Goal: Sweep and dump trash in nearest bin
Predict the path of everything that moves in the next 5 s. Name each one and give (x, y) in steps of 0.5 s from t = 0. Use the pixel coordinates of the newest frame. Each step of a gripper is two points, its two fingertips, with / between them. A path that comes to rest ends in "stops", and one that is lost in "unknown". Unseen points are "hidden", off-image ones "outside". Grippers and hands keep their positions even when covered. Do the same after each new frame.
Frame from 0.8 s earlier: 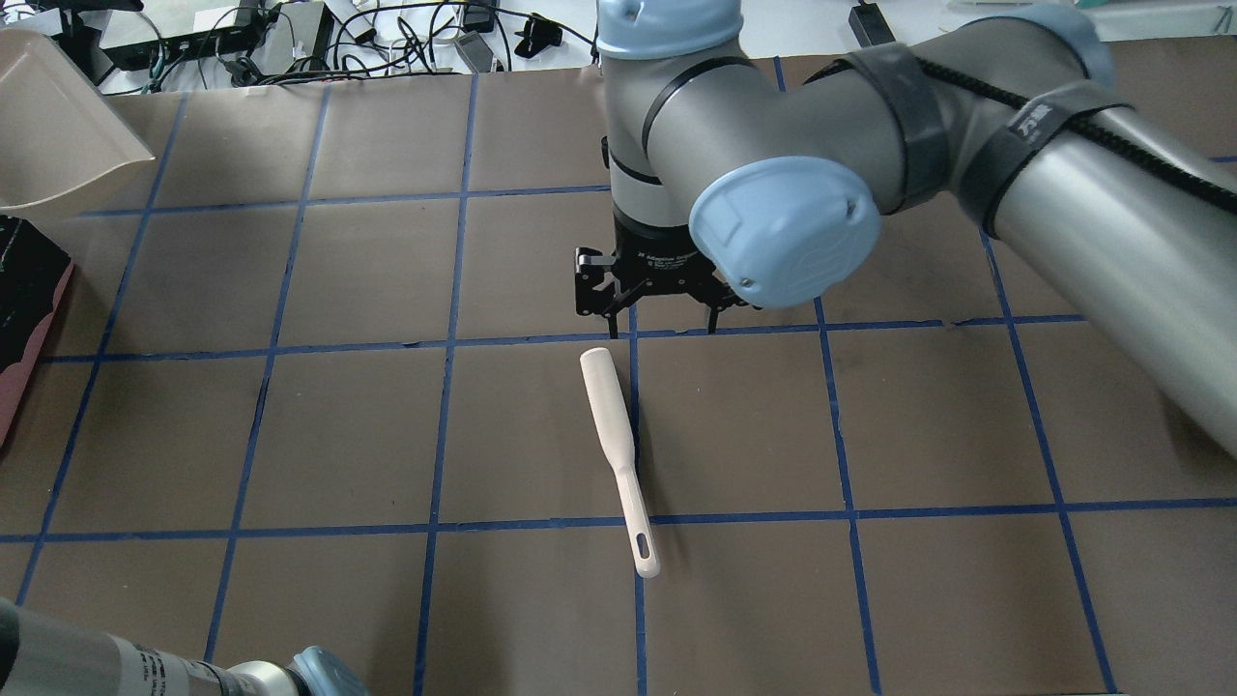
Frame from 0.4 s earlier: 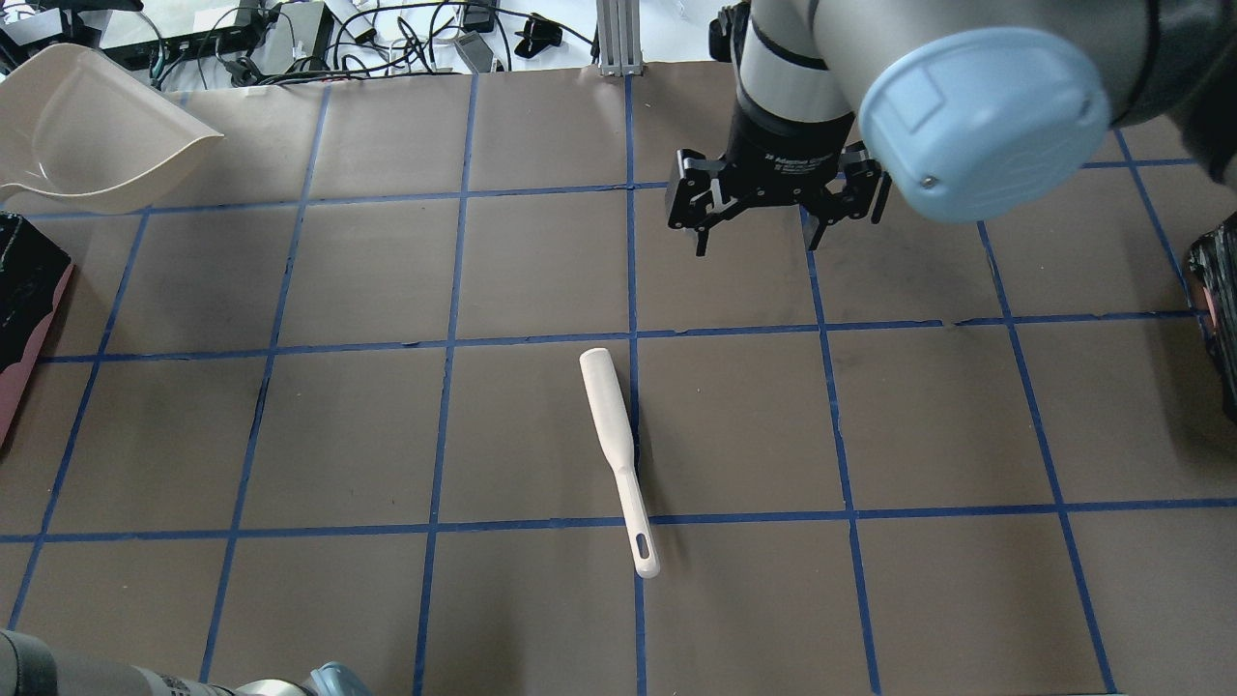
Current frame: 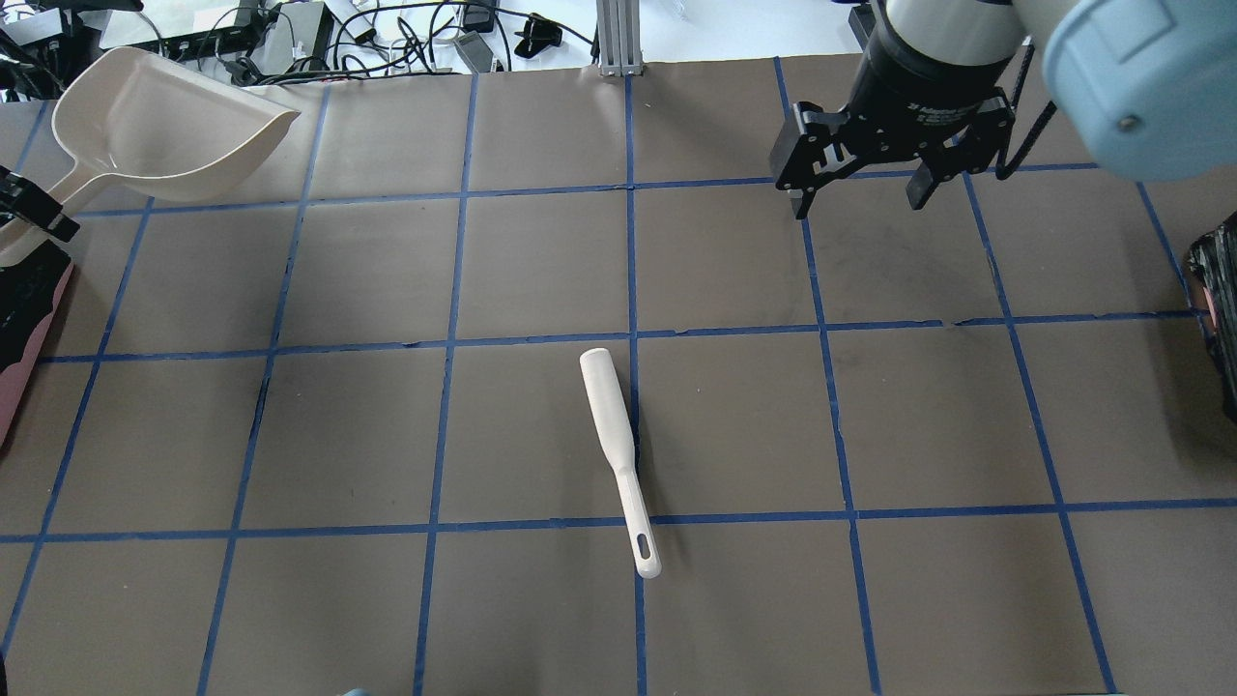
white dustpan: (160, 133) (251, 126) (367, 140) (486, 155) (578, 164) (600, 174) (613, 187) (614, 203) (622, 214) (632, 224) (634, 228)
robot's left gripper: (42, 221)/(64, 231) (157, 210)/(183, 217) (312, 210)/(341, 213) (443, 238)/(472, 240) (535, 240)/(562, 241) (575, 246)/(601, 245) (589, 261)/(614, 260) (593, 275)/(617, 273) (611, 289)/(635, 288) (614, 296)/(638, 295) (609, 297)/(643, 297)
robot's right gripper: (797, 210)/(903, 203) (829, 183)/(938, 174) (842, 184)/(952, 175) (849, 186)/(961, 174) (851, 186)/(962, 174) (852, 186)/(963, 174) (850, 187)/(961, 175) (851, 188)/(962, 175) (851, 188)/(961, 174) (847, 186)/(957, 172) (844, 177)/(954, 164)

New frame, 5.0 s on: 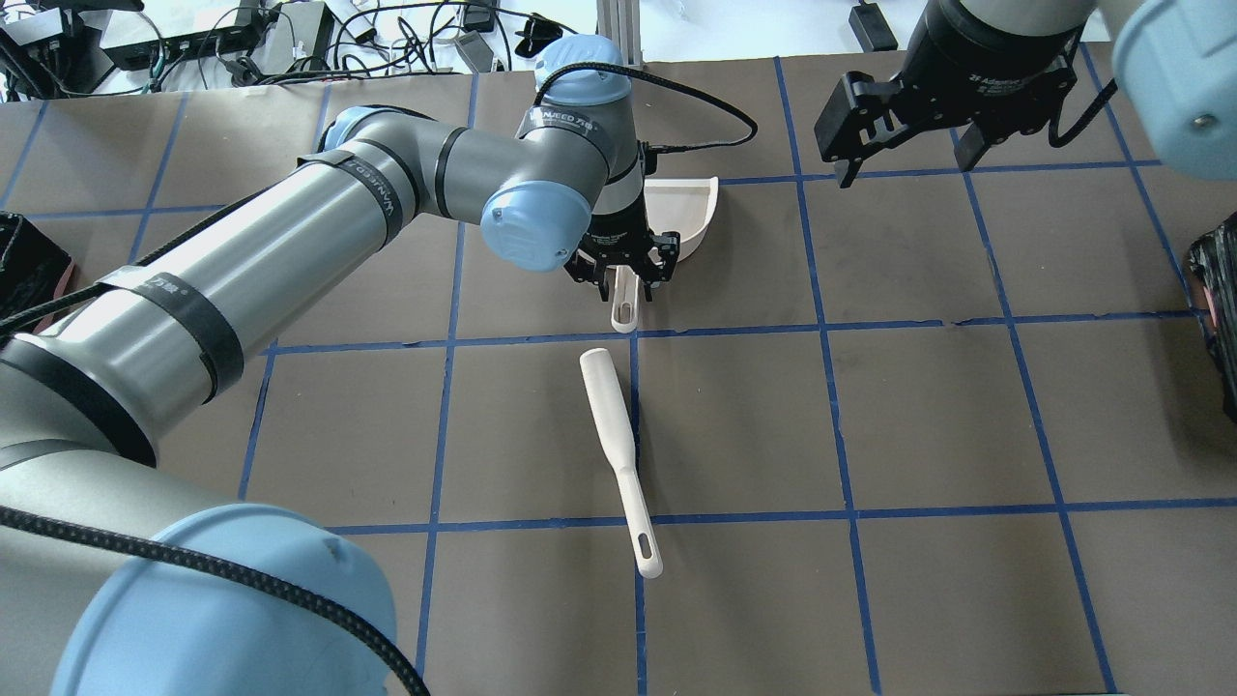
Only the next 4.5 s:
robot's left gripper: (610, 297)/(642, 297) (586, 286)/(655, 287) (541, 251)/(614, 256) (501, 243)/(579, 246) (405, 226)/(496, 230) (284, 207)/(386, 217) (209, 198)/(311, 216) (214, 207)/(314, 218) stops

